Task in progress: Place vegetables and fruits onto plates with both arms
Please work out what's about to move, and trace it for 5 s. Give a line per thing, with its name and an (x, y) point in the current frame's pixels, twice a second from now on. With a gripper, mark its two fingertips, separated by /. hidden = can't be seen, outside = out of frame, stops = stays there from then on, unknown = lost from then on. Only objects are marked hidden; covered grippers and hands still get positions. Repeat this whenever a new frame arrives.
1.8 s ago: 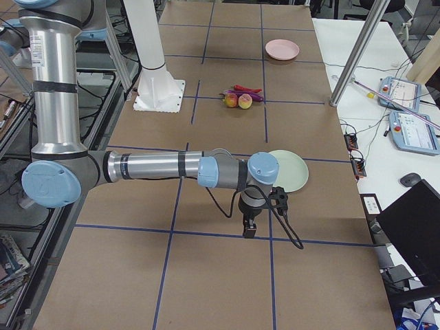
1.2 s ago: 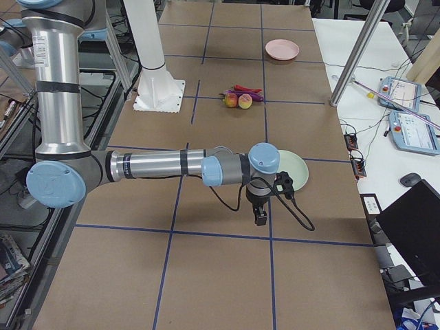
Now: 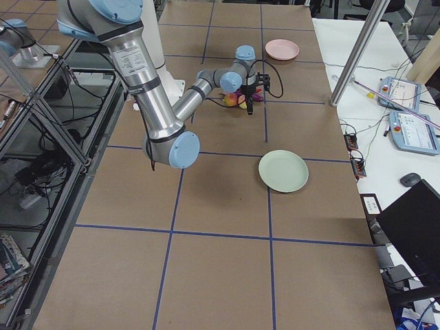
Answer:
red-yellow pomegranate: (230, 100) (230, 100) (230, 100) (230, 100) (248, 115) (265, 130) (280, 152) (279, 162) (278, 171) stops
robot's right gripper: (250, 103)/(251, 115) (238, 91)/(238, 102) (235, 92)/(234, 103) (232, 95)/(232, 104) (237, 88)/(237, 96) (264, 105)/(267, 114) (281, 145)/(286, 155) (281, 162)/(285, 174) (283, 140)/(288, 155) (273, 104)/(275, 117) (255, 88)/(255, 99)

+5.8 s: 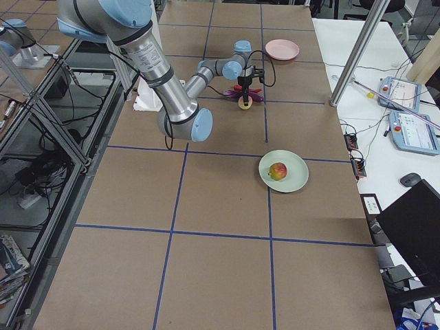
yellow-pink peach: (245, 101) (251, 101) (260, 100) (278, 117) (291, 140) (288, 151) (285, 159) stops
robot's left gripper: outside outside outside outside outside outside outside outside (264, 0)/(262, 6) (261, 33)/(257, 39) (248, 62)/(246, 69)
robot's right gripper: (246, 96)/(246, 106) (242, 96)/(242, 106) (249, 96)/(249, 104) (276, 107)/(279, 116) (286, 142)/(292, 153) (283, 149)/(290, 162) (288, 149)/(295, 163) (296, 170)/(304, 189) (263, 206)/(265, 230) (246, 211)/(247, 236) (246, 212)/(247, 236)

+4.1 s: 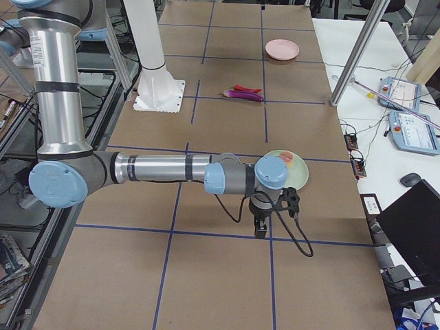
purple eggplant: (243, 96) (243, 96) (243, 96) (243, 96) (246, 93) (259, 78) (272, 62) (278, 55) (281, 50) stops
robot's left gripper: (265, 6)/(262, 12) (259, 39)/(256, 45) (245, 68)/(243, 76) (239, 88)/(239, 97) (238, 91)/(238, 100) (244, 89)/(244, 93) (264, 65)/(265, 68) (277, 48)/(278, 51) (279, 48)/(279, 51) (277, 43)/(278, 51) (271, 54)/(273, 61)
robot's right gripper: (255, 209)/(256, 234) (246, 212)/(247, 236) stops

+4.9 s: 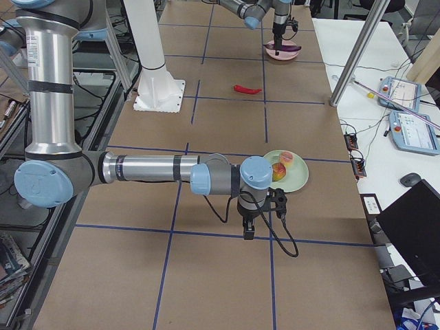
red chili pepper: (247, 90) (247, 90) (247, 90) (252, 85) (261, 76) (269, 66) (276, 54) (284, 43) stops
robot's left gripper: (274, 51)/(275, 58) (254, 77)/(255, 86) (241, 86)/(241, 95) (238, 90)/(238, 96) (247, 83)/(247, 85) (271, 55)/(271, 58) (282, 37)/(282, 39) (282, 34)/(281, 41) (279, 27)/(277, 35) (271, 3)/(268, 10) outside

